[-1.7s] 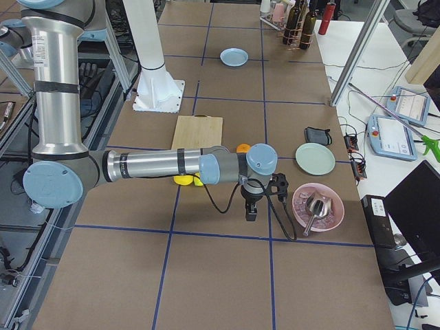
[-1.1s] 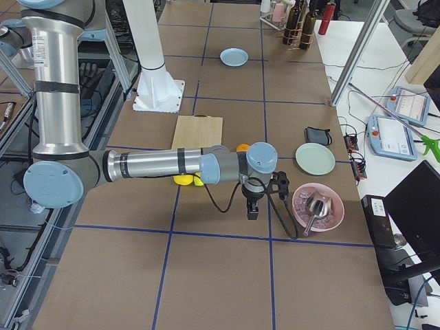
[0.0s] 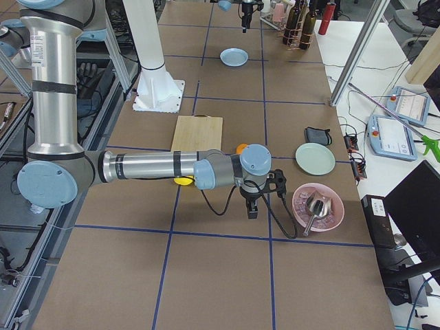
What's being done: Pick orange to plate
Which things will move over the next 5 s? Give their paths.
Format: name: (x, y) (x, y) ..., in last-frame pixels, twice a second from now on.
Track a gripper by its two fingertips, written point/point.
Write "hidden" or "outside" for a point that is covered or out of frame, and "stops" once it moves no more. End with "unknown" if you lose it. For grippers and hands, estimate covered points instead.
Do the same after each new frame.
light blue plate: (234, 57) (234, 57) (234, 57) (234, 58) (235, 60) (237, 62) (240, 74) (242, 91) (240, 96) stops
robot's left gripper: (247, 31)/(244, 35) (243, 41)/(240, 46) (240, 45)/(237, 51) (238, 49)/(235, 53) (237, 52)/(235, 54) (236, 54)/(235, 54) (241, 67)/(241, 67) (240, 85)/(240, 85) (238, 90)/(238, 90) (237, 89)/(238, 90) (237, 83)/(238, 85)
robot's right gripper: (248, 191)/(251, 214) (248, 190)/(250, 213) (248, 191)/(250, 214) (247, 191)/(250, 213) (247, 191)/(249, 214) (246, 191)/(249, 214) (247, 191)/(249, 213) (247, 189)/(250, 211) (247, 187)/(250, 209) (246, 185)/(250, 207) (244, 166)/(248, 185)

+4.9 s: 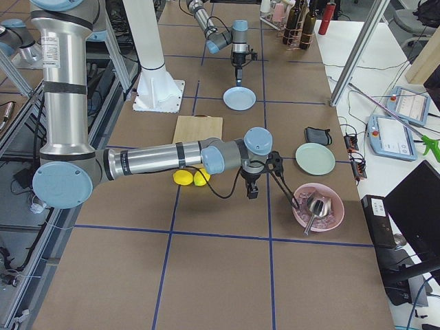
orange: hidden hidden (243, 151) (243, 151) (243, 151) (243, 151) (244, 151) (244, 132) (244, 107) (243, 93) (242, 96)
robot's left gripper: (237, 86)/(238, 87) (240, 78)/(241, 80) (241, 72)/(242, 73) (242, 71)/(243, 72) (242, 70)/(242, 71) (241, 69)/(242, 70) (241, 69)/(242, 70) (241, 62)/(241, 62) (244, 43)/(245, 42) (246, 38)/(246, 37) (246, 39)/(246, 37)
robot's right gripper: (245, 174)/(249, 194) (242, 151)/(245, 169) (244, 137)/(246, 153) (246, 137)/(247, 151) (245, 142)/(246, 156) (243, 146)/(244, 160) (243, 147)/(244, 159) (248, 129)/(249, 140) (244, 97)/(243, 107) (244, 89)/(242, 98) (242, 93)/(240, 102)

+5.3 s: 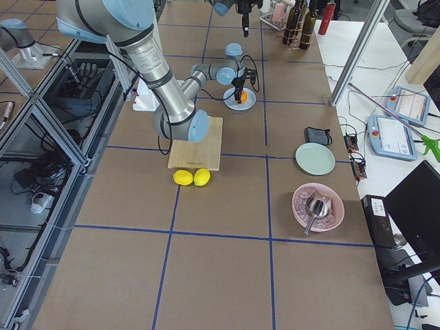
robot's left gripper: (245, 39)/(246, 37) (246, 39)/(246, 37) (245, 39)/(246, 37) (246, 38)/(247, 36) (251, 28)/(249, 29) (261, 6)/(257, 11) outside outside outside outside outside
robot's right gripper: (241, 94)/(239, 103) (241, 94)/(239, 104) (242, 85)/(240, 97) (245, 80)/(243, 94) (255, 108)/(255, 125) (263, 152)/(269, 172) (262, 175)/(269, 197) (260, 181)/(267, 204) stops

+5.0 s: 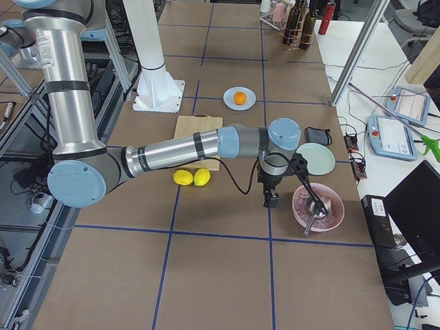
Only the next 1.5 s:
robot's right gripper: (260, 183)/(266, 205) (260, 182)/(265, 204) (258, 183)/(263, 206) (253, 189)/(258, 212)

